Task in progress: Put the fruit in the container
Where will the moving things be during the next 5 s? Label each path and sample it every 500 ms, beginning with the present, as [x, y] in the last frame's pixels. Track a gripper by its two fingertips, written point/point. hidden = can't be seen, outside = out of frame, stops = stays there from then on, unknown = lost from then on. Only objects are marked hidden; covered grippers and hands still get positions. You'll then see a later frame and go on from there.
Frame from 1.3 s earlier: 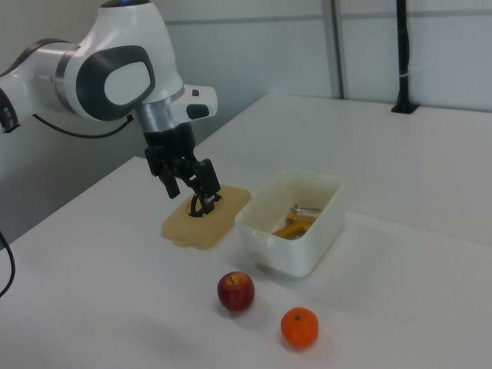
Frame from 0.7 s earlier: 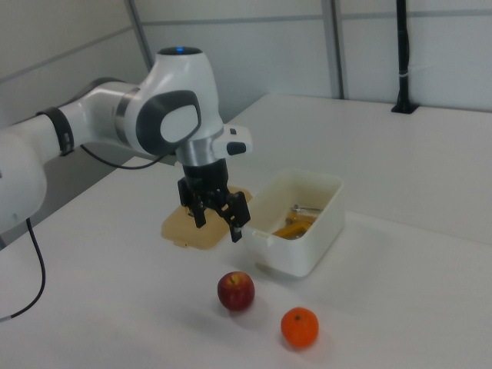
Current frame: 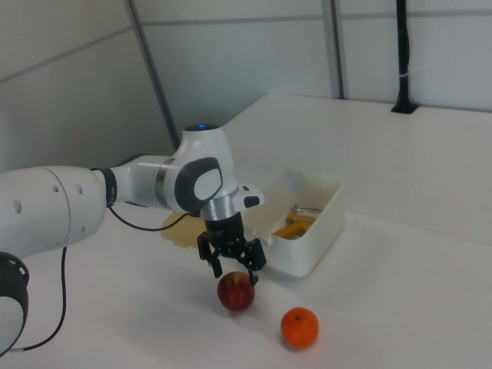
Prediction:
red apple: [236, 291] [234, 291] [242, 248] [251, 205] [274, 193] [309, 205] [324, 210] stops
orange: [300, 327] [300, 327] [300, 327] [300, 327] [300, 327] [300, 327] [300, 327] [300, 327] [299, 319] [295, 266] [292, 212]
gripper: [254, 282]/[221, 276] [248, 288]/[215, 283] [246, 286]/[217, 281] [250, 211]/[221, 209] [288, 197]/[262, 193] [284, 207]/[258, 198] [280, 259]/[244, 252] [301, 316]/[263, 307] [319, 333]/[281, 324] [320, 316]/[288, 310] [312, 215]/[282, 209]

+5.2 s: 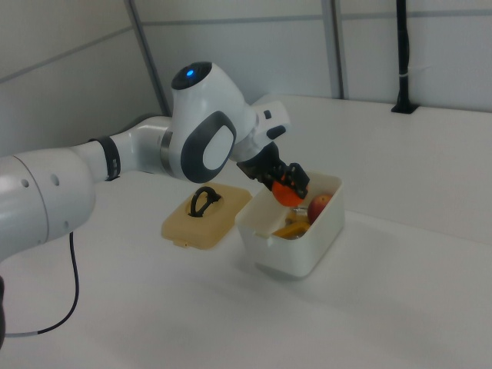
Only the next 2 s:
orange: [290, 189] [294, 205] [299, 221] [301, 228] [301, 228]
gripper: [302, 194]/[275, 187] [301, 194]/[271, 184] [266, 208]/[238, 194] [214, 220]/[185, 205] [212, 221]/[183, 209]

